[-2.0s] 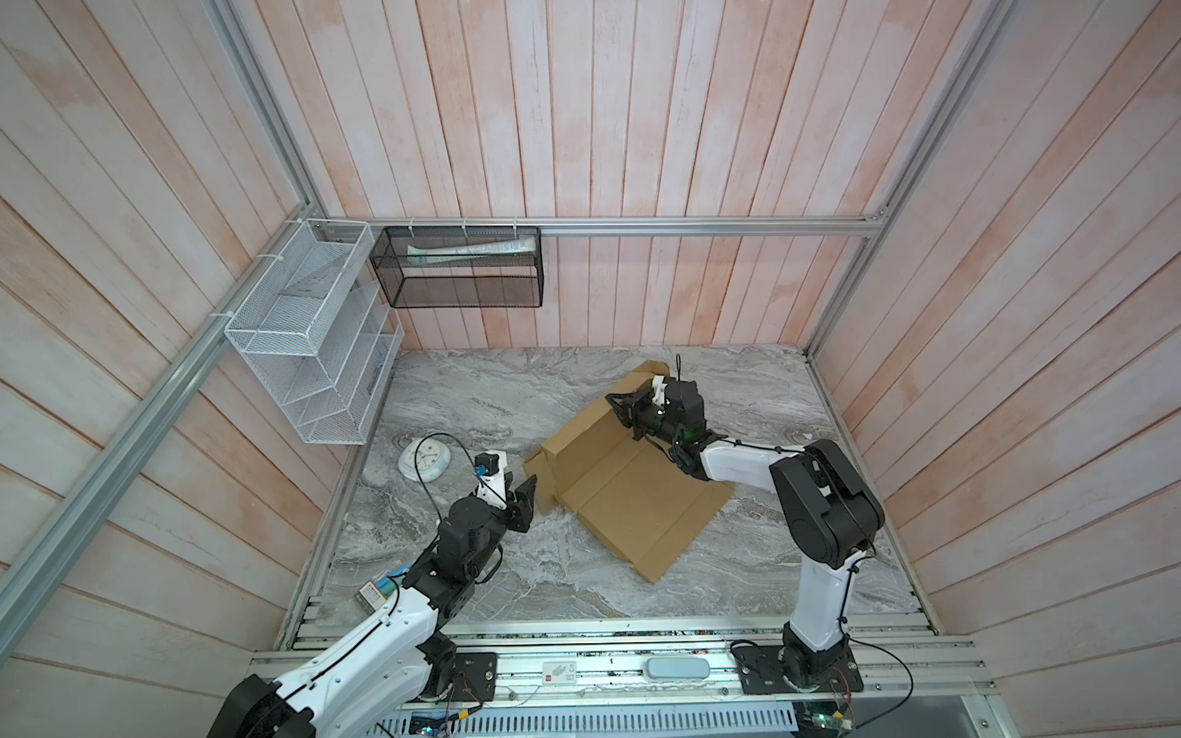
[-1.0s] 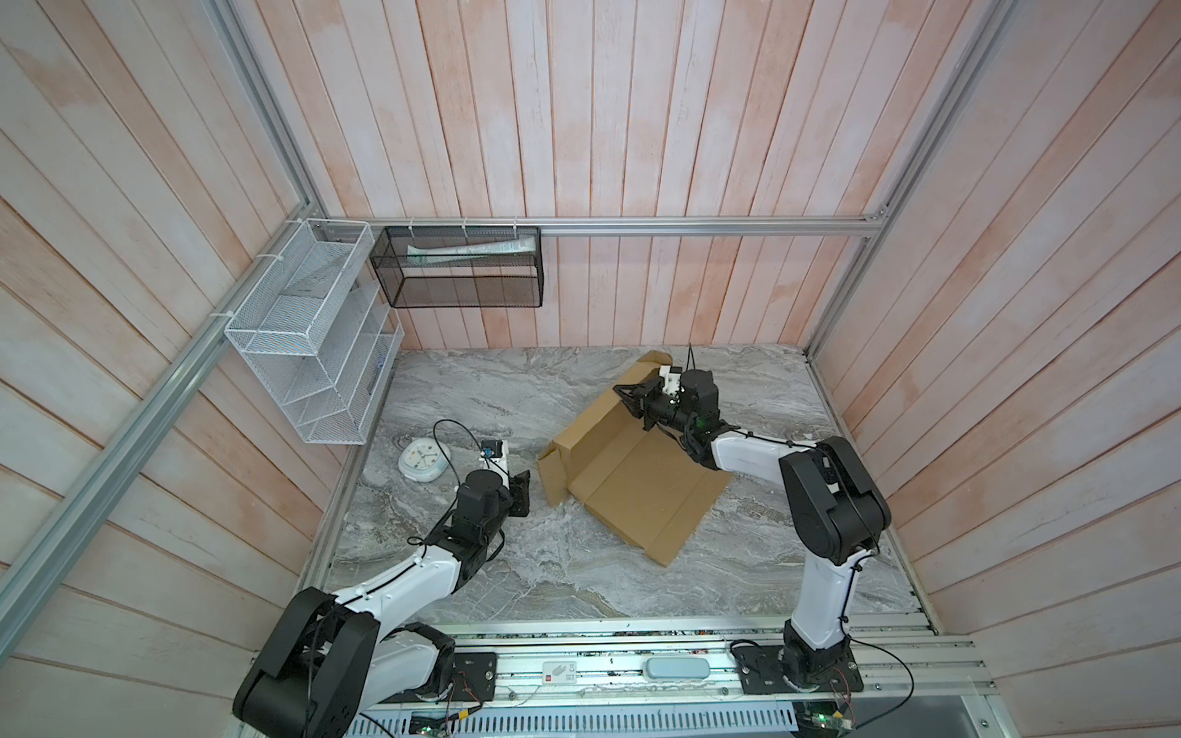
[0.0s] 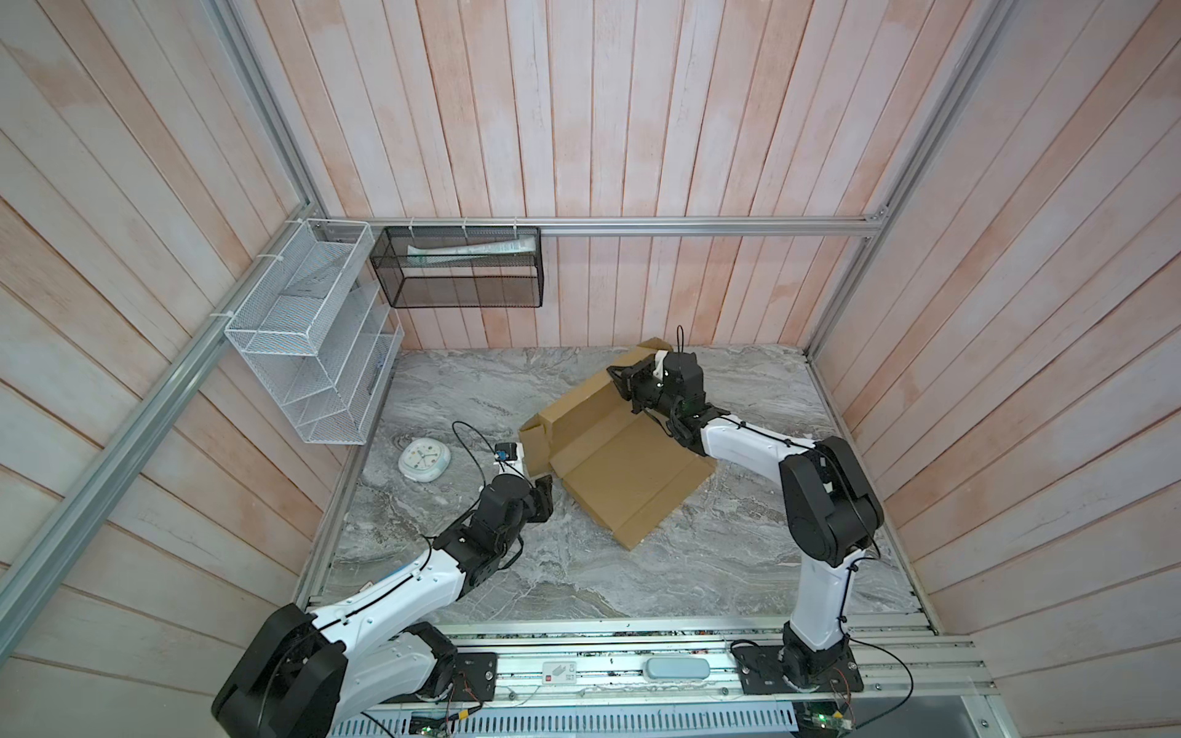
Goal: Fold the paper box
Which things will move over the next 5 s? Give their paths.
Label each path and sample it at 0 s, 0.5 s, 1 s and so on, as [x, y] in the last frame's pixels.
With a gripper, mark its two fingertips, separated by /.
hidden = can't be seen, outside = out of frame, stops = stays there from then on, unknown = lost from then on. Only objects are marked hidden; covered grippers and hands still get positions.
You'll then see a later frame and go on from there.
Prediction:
robot's left gripper: [524, 480]/[550, 478] [527, 458]/[555, 454] [519, 451]/[547, 444] [503, 460]/[531, 449] [483, 473]/[512, 460] [494, 471]/[523, 468] [502, 479]/[528, 479] [504, 475]/[528, 476] [517, 468]/[537, 469] [524, 465]/[539, 466] [527, 460]/[544, 462]

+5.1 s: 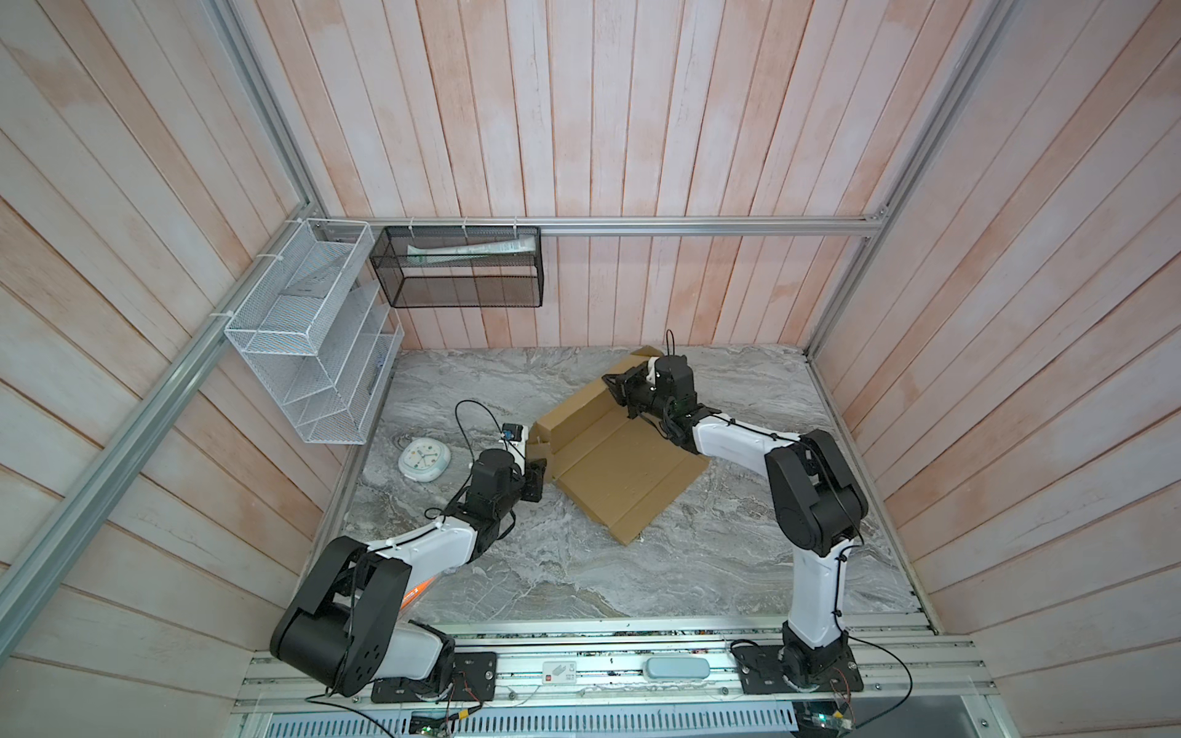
brown cardboard box: [620, 445] [623, 445] [626, 446] [620, 446] [614, 446] [614, 447] [612, 452] [609, 461] [607, 471] [607, 481] [607, 487]
robot's right gripper: [603, 377]/[603, 378] [603, 378]/[603, 378] [602, 378]/[602, 379] [598, 378]/[598, 379] [599, 382]/[599, 382] [597, 382]/[597, 383] [595, 384]/[595, 384] [597, 384]/[599, 392] [605, 388]/[610, 402] [626, 410]/[634, 421] [612, 389]/[623, 392]

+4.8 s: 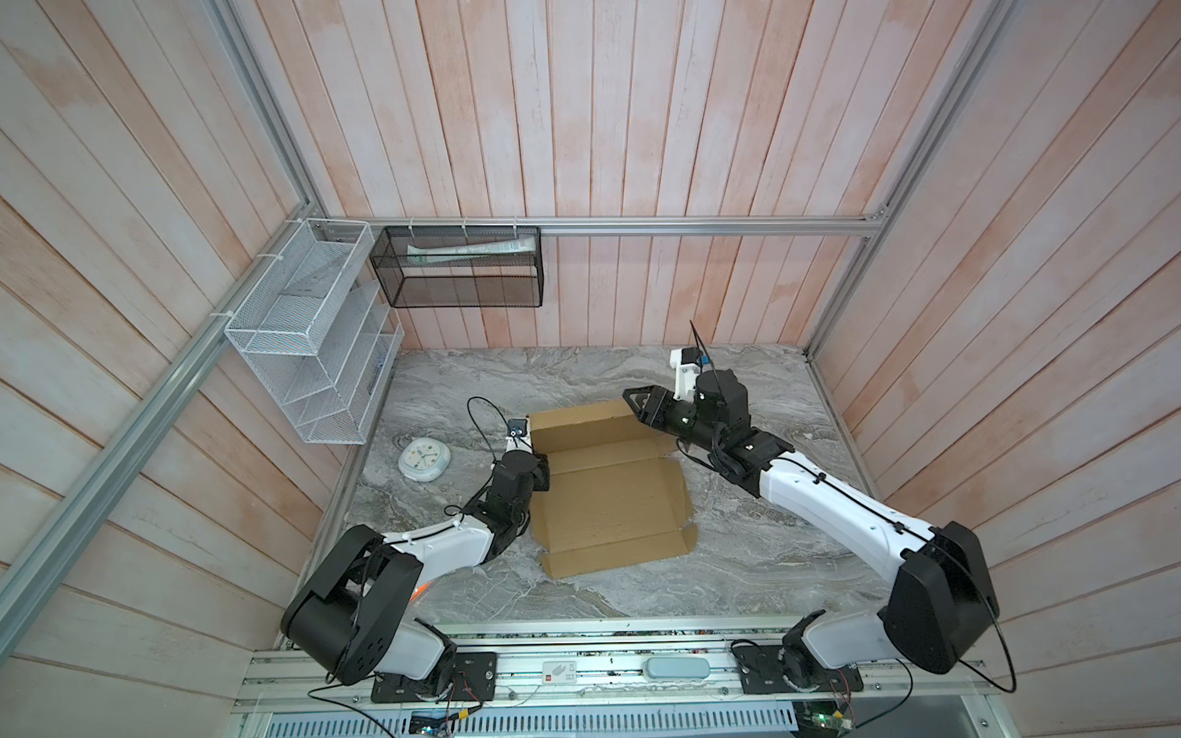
robot's right gripper: [625, 393]/[635, 398] [591, 409]/[602, 410] [587, 412]/[597, 414] [587, 415]/[596, 417] [588, 416]/[596, 418] [588, 417]/[596, 418] [588, 416]/[597, 417] [589, 415]/[597, 417] [590, 414]/[598, 416] [588, 412]/[602, 414] [644, 393]/[670, 395]

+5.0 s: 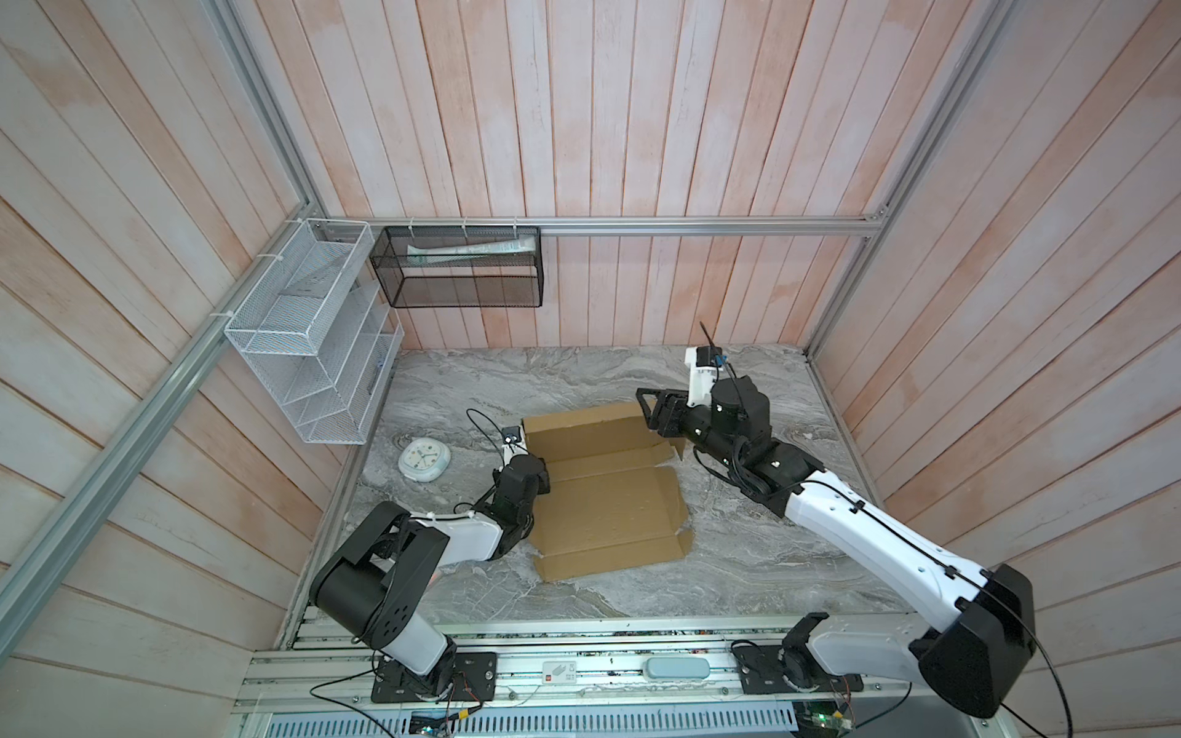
robot's right gripper: [638, 392]/[664, 393] [667, 422]/[697, 424] [647, 411]/[675, 410] [630, 413]/[654, 414] [637, 408]/[662, 407] [637, 403]/[663, 402] [631, 410]/[654, 409] [639, 420]/[665, 419] [645, 448]/[671, 447] [654, 459]/[681, 459] [657, 461]/[684, 462]

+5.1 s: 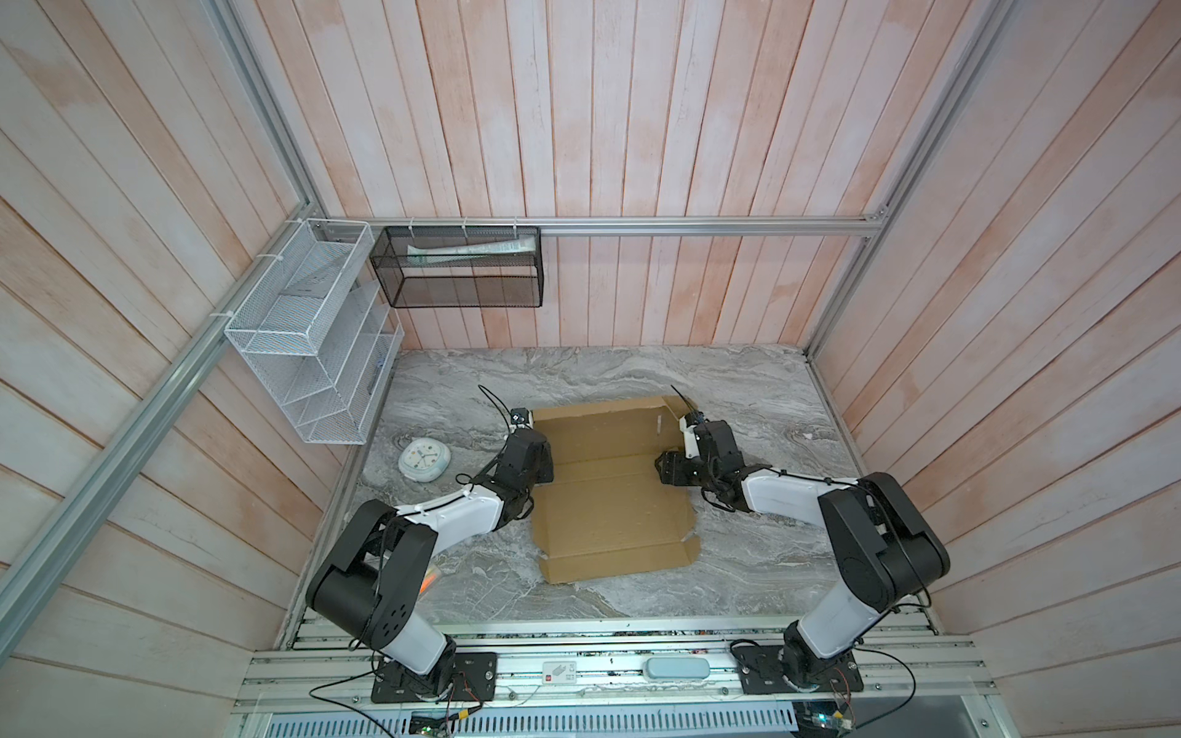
robot's right gripper: [656, 463]/[684, 463] [650, 457]/[677, 457] [636, 457]/[661, 454] [625, 464]/[650, 461] [646, 470]/[669, 467] [657, 499]/[680, 498] [659, 489]/[683, 489] [699, 436]/[722, 439] [698, 424]/[722, 425] [686, 423]/[707, 418] [680, 425]/[695, 419]

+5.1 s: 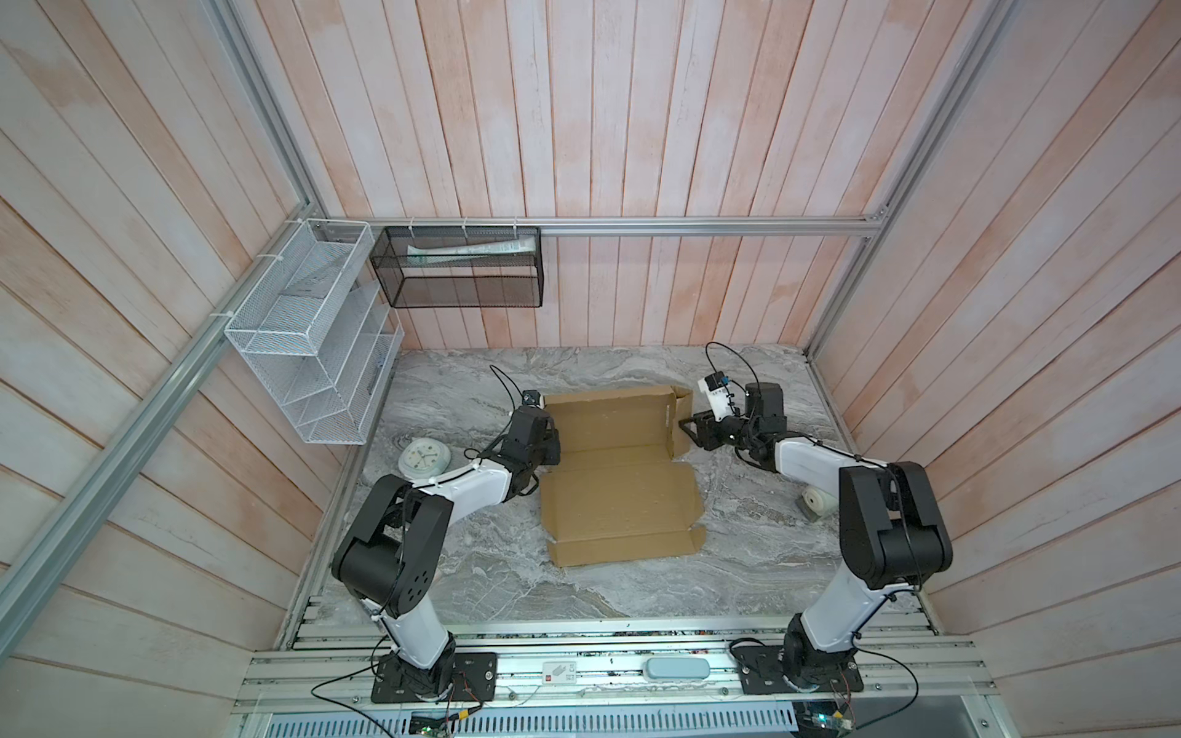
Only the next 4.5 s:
robot's right gripper: [679, 424]/[693, 418] [666, 429]/[675, 424] [660, 422]/[669, 420] [656, 417]/[667, 415] stops

